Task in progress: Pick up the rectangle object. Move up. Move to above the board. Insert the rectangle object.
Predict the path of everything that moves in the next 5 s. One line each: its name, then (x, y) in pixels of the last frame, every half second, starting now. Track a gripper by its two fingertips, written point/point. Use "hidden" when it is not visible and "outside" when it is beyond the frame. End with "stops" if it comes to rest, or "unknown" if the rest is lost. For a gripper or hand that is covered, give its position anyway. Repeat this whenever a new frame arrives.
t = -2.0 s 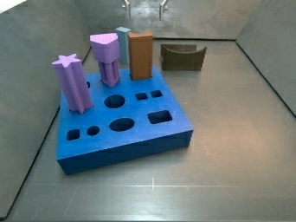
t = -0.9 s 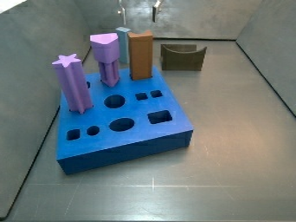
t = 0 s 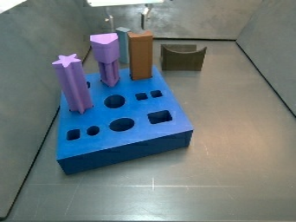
gripper: (143, 29)/(116, 32) (136, 32)/(111, 36) (134, 33)/(111, 38) (136, 40)/(115, 46) (136, 43)/(114, 49) (131, 45)/(121, 48) stops

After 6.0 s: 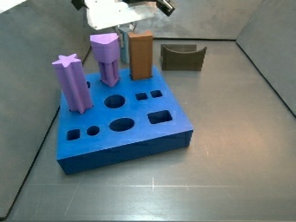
light blue rectangular block: (126, 46) (126, 45) (123, 26) (120, 11) (119, 1) hidden hidden hidden hidden (130, 12) (132, 19)
gripper: (132, 44)/(122, 47) (132, 43)/(122, 46) (129, 26)/(118, 28) (125, 2)/(113, 4) outside outside outside outside outside outside (157, 26)/(134, 24)

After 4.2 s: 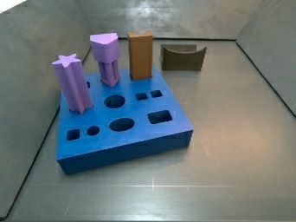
light blue rectangular block: hidden (130, 12) (134, 24) (137, 37) (141, 49) (139, 62) (137, 75) (139, 80) (154, 82) (169, 83) (165, 88)
gripper: outside (146, 2)/(124, 1) (161, 33)/(137, 31) (158, 37)/(134, 34) (155, 53)/(134, 47) (151, 69)/(134, 60) (146, 83)/(134, 72) (147, 88)/(137, 76) (163, 89)/(154, 78) (180, 92)/(172, 80) (173, 101)/(165, 88)

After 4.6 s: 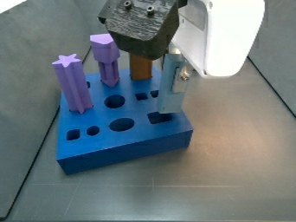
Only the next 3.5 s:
light blue rectangular block: (172, 83) (164, 89) (157, 94) (155, 96) (159, 99) (157, 111) (156, 116) (155, 118)
blue board with shaped holes: (122, 120) (121, 119) (120, 119) (119, 121) (117, 123) (115, 125) stops
purple star peg: (74, 84) (73, 84) (72, 84) (71, 85) (70, 86) (67, 87) stops
gripper: (180, 92)/(172, 81) (172, 101)/(164, 88) (166, 101)/(156, 90) (162, 105)/(155, 93) (168, 110)/(162, 98) (162, 126)/(156, 111) (160, 131)/(154, 117) (161, 132)/(156, 118)

